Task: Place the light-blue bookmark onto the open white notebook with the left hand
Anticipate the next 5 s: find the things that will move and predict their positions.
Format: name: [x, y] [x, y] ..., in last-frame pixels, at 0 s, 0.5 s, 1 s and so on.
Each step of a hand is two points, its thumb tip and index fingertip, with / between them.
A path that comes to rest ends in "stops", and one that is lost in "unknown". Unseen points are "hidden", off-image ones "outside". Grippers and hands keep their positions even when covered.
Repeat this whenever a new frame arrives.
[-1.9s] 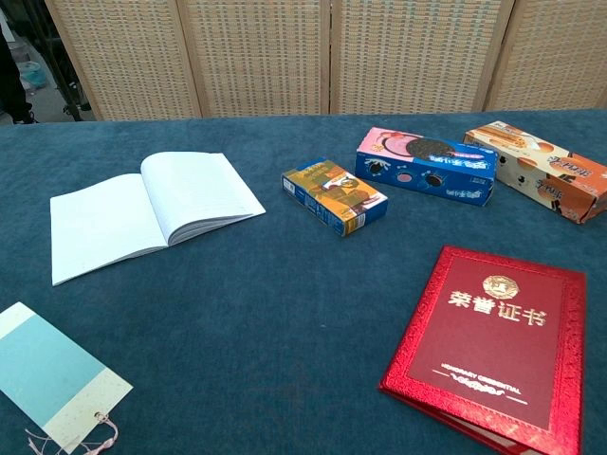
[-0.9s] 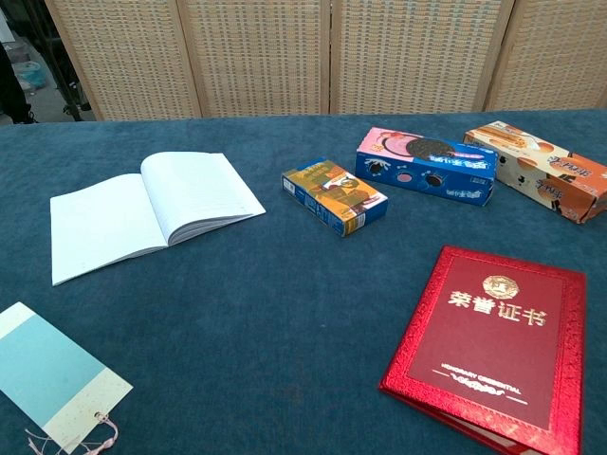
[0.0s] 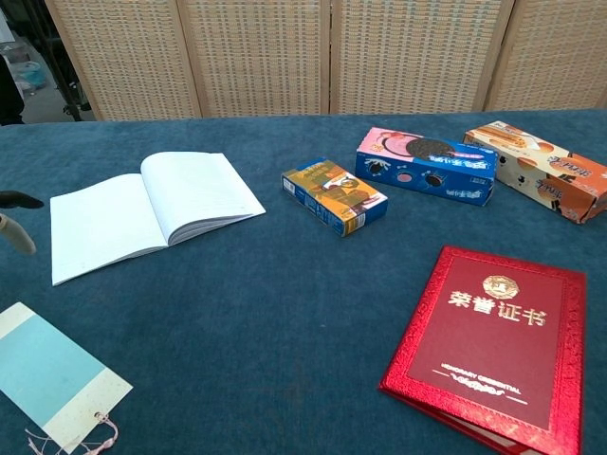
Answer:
left five-fingered robot hand: [0, 299]/[33, 252] [0, 345]/[46, 296] [0, 358]/[46, 309] [0, 367]/[50, 320] [0, 374]/[53, 327] [0, 376]/[55, 329] [0, 372]/[59, 323] [0, 373]/[62, 325] [0, 374]/[64, 327] stops

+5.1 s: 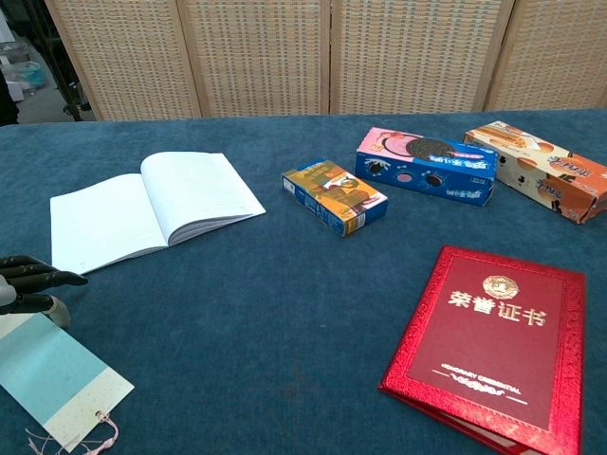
light-blue bookmark with pink tassel: [48, 372] [50, 369] [51, 317] [55, 277] [61, 242] [70, 211] [88, 208] [109, 211] [107, 208] [107, 210] [98, 217]
left five-fingered robot hand: [0, 373]/[66, 328] [0, 370]/[66, 325] [0, 320]/[63, 278] [8, 281]/[68, 242] [19, 247]/[75, 212] [32, 213]/[82, 184] [51, 210]/[100, 184] [72, 211]/[120, 186] [70, 207]/[119, 184] [70, 210]/[120, 188] [61, 215]/[111, 193]

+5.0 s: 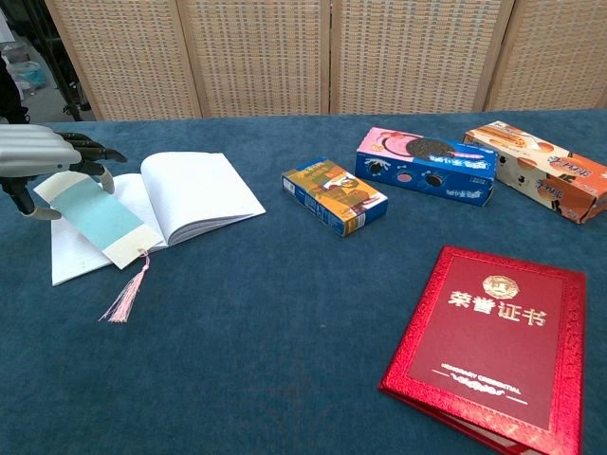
left five-fingered robot hand: [61, 215]/[111, 193] [71, 209]/[118, 189] [64, 212]/[111, 190] [59, 215]/[107, 191] [63, 216]/[111, 191] [61, 212]/[111, 183] [62, 204]/[113, 163] [59, 205]/[106, 146] [39, 211]/[74, 133] [0, 213]/[4, 136] outside

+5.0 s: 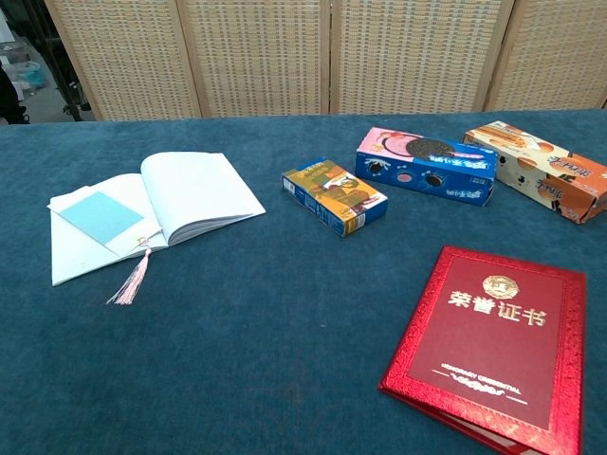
light-blue bookmark with pink tassel: [104, 220] [104, 220] [104, 220] [104, 220] [104, 220] [105, 220] [109, 220] [115, 219] [125, 216] [132, 214] [132, 214]
left five-fingered robot hand: outside [0, 237]/[10, 186] [0, 232]/[35, 191] [1, 226]/[50, 203] [21, 225]/[64, 205] [30, 229]/[72, 211] [38, 229]/[78, 211] [49, 228]/[88, 209] [63, 223]/[100, 204] [74, 220]/[111, 201] [77, 215]/[113, 197]

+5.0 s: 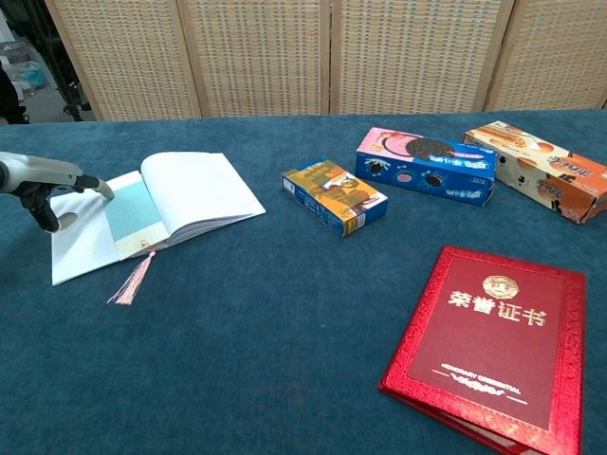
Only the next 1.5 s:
left five-fingered robot hand: [77, 216]/[113, 198] [77, 205]/[112, 185] [51, 202]/[89, 143] outside

